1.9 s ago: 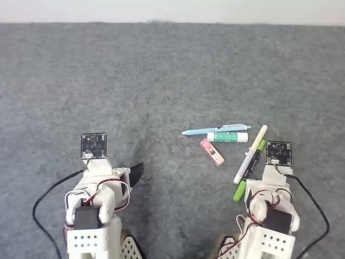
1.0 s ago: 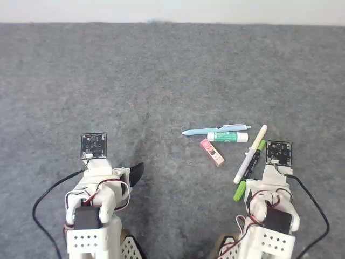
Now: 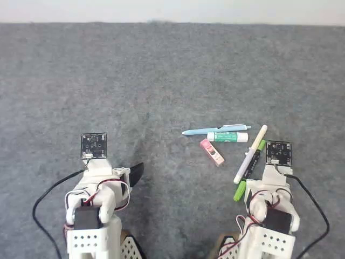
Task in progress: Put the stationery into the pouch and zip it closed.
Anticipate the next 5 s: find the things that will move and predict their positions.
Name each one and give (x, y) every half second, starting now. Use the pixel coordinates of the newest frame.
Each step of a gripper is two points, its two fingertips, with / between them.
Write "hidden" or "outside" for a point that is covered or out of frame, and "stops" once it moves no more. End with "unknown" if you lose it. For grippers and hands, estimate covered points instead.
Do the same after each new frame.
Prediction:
translucent pouch with blue trim: hidden hidden (169, 122) (172, 124) (177, 127) stops
right gripper: (265, 172)/(271, 172) (265, 172)/(271, 172) (265, 172)/(271, 172) (265, 172)/(271, 172) (265, 172)/(271, 172) (265, 172)/(271, 172) (265, 172)/(271, 172) (260, 167)/(265, 167) (236, 166)/(241, 164) (213, 153)/(219, 151) (213, 156)/(218, 156)

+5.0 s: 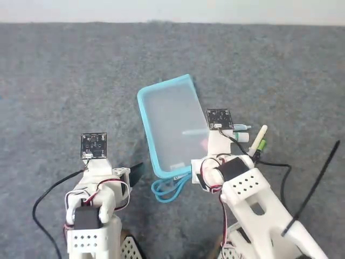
translucent pouch with blue trim: (177, 127) (174, 124) (166, 119) (164, 118) (164, 118) (159, 110) (153, 101) (148, 93) (148, 93) (148, 93) (154, 101)
light blue pen: (216, 129) (216, 129) (216, 129) (216, 128) (216, 128) (215, 124) (214, 119) (213, 115) stops
green and white glue stick: (229, 137) (229, 137) hidden hidden (229, 137) (228, 135) (228, 132) (228, 130) hidden hidden hidden
pink eraser: (212, 152) (212, 152) hidden hidden hidden hidden hidden (213, 138) hidden hidden hidden
left gripper: (100, 162)/(143, 163) (100, 162)/(143, 163) (100, 162)/(143, 163) (100, 162)/(143, 163) (100, 162)/(143, 163) (100, 162)/(143, 163) (100, 162)/(143, 163) (100, 162)/(143, 163) (100, 162)/(143, 163) (100, 162)/(143, 163) (93, 157)/(132, 155)
right gripper: (213, 156)/(218, 156) (211, 153)/(216, 152) (213, 139)/(218, 139) (213, 139)/(219, 140) (213, 145)/(218, 145) (207, 136)/(212, 135) (200, 122)/(205, 121) (194, 113)/(200, 112) (191, 125)/(200, 123) (189, 136)/(201, 134) (199, 138)/(207, 136)

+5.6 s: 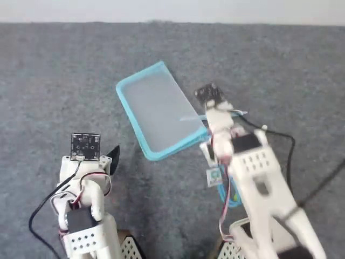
translucent pouch with blue trim: (161, 111) (161, 115) (151, 111) (137, 106) (135, 114) (132, 121) (129, 128) (130, 129) (132, 129) (134, 127) (137, 125)
left gripper: (84, 151)/(119, 145) (95, 137)/(129, 133) (115, 133)/(146, 137) (132, 136)/(161, 149) (121, 137)/(154, 147) (109, 138)/(146, 145) (103, 139)/(144, 147) (124, 145)/(164, 161) (127, 145)/(169, 163) (120, 143)/(164, 155) (112, 140)/(158, 148)
right gripper: (211, 140)/(216, 138) (208, 145)/(213, 143) (192, 144)/(196, 141) (172, 141)/(176, 137) (175, 145)/(179, 141) (177, 148)/(181, 145) (179, 152)/(183, 149) (178, 156)/(182, 152) (180, 156)/(185, 152) (186, 152)/(190, 149) (191, 149)/(195, 145)

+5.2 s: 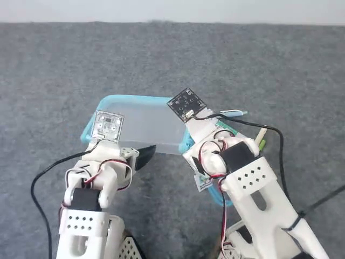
translucent pouch with blue trim: (138, 124) (134, 126) (132, 126) (127, 126) (122, 121) (119, 119) (119, 119) (119, 119) (119, 119) (124, 120) (127, 122)
left gripper: (109, 139)/(156, 145) (123, 143)/(172, 155) (122, 148)/(170, 162) (125, 146)/(166, 160) (119, 142)/(161, 154) (113, 140)/(157, 151) (113, 140)/(157, 151) (113, 140)/(157, 151) (113, 140)/(157, 151) (113, 140)/(157, 150) (116, 144)/(161, 154)
right gripper: (193, 148)/(197, 144) (181, 150)/(185, 146) (174, 151)/(178, 147) (168, 156)/(172, 153) (172, 155)/(183, 146) (177, 153)/(192, 141) (162, 166)/(177, 152) (158, 161)/(173, 148) (159, 155)/(166, 149) (171, 148)/(176, 144) (173, 147)/(178, 143)

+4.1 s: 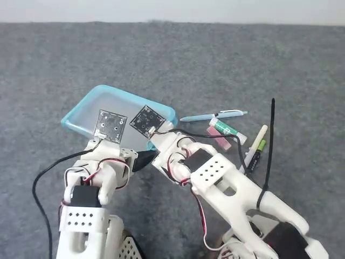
translucent pouch with blue trim: (119, 119) (125, 120) (128, 122) (130, 124) (125, 117) (123, 109) (128, 112) (133, 119) (128, 122) (131, 118) (141, 112)
light blue pen: (213, 115) (213, 115) (213, 115) (213, 115) (213, 115) (213, 115) (215, 114) (217, 111) stops
left gripper: (113, 140)/(157, 151) (113, 140)/(156, 149) (117, 145)/(163, 155) (120, 148)/(168, 159) (115, 142)/(161, 152) (106, 139)/(153, 144) (96, 138)/(143, 138) (108, 143)/(155, 150) (117, 147)/(164, 158) (112, 146)/(157, 154) (104, 142)/(149, 150)
right gripper: (159, 154)/(164, 149) (174, 147)/(178, 143) (173, 147)/(178, 144) (172, 148)/(176, 145) (172, 148)/(177, 144) (175, 145)/(179, 141) (182, 143)/(187, 139) (177, 146)/(181, 142) (166, 153)/(170, 149) (172, 152)/(176, 148) (187, 145)/(192, 141)

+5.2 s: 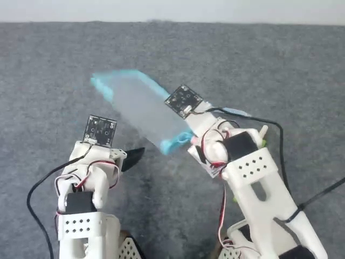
left gripper: (101, 140)/(145, 148) (112, 142)/(157, 153) (117, 148)/(165, 158) (115, 144)/(161, 155) (114, 141)/(157, 151) (97, 137)/(141, 141) (76, 132)/(122, 129) (71, 132)/(118, 126) (74, 131)/(121, 126) stops
right gripper: (194, 142)/(198, 139) (183, 144)/(187, 140) (175, 147)/(179, 144) (178, 154)/(183, 150) (181, 162)/(186, 156) (172, 163)/(182, 155) (162, 164)/(175, 153) (152, 164)/(166, 153) (151, 166)/(165, 155) (155, 168)/(164, 161) (157, 168)/(163, 163)

